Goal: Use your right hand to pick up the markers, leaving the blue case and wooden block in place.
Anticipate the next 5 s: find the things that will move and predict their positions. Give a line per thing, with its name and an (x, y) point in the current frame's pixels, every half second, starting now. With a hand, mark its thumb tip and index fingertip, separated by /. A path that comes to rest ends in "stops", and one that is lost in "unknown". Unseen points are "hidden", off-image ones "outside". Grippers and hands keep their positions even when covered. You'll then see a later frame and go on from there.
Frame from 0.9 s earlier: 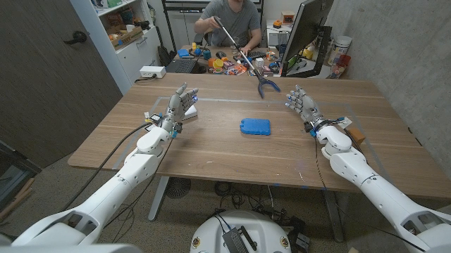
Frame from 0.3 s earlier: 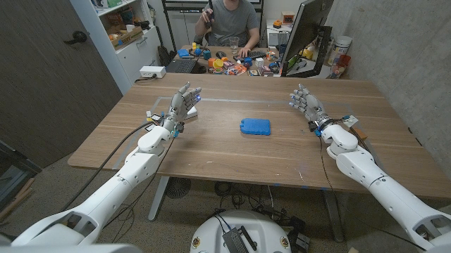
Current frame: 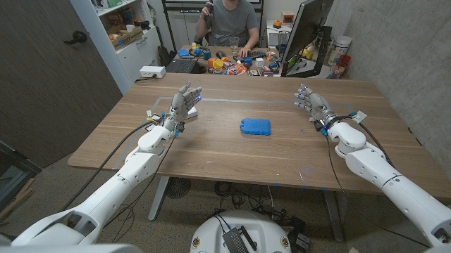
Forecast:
right robot hand: (302, 84)/(298, 90) (302, 89)/(303, 96) (299, 99)/(304, 97) (305, 105)/(312, 99) (309, 110)/(316, 103) (311, 114)/(317, 108) (313, 118)/(319, 113) (314, 121)/(319, 116) (315, 123)/(320, 118) (316, 121)/(321, 116) (317, 117)/(322, 113)
human hand on the left: (209, 8)/(209, 13) (207, 6)/(209, 8) (205, 2)/(207, 5) stops

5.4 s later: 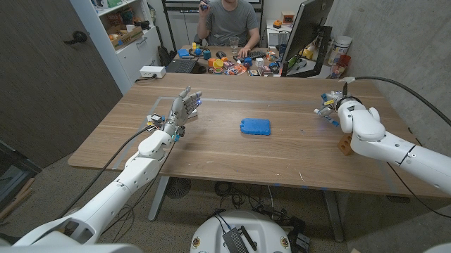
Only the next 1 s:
blue and white marker: (326, 117) (337, 95) (344, 78)
right robot hand: (318, 115)/(323, 111) (329, 91)/(334, 87) (335, 74)/(341, 70)

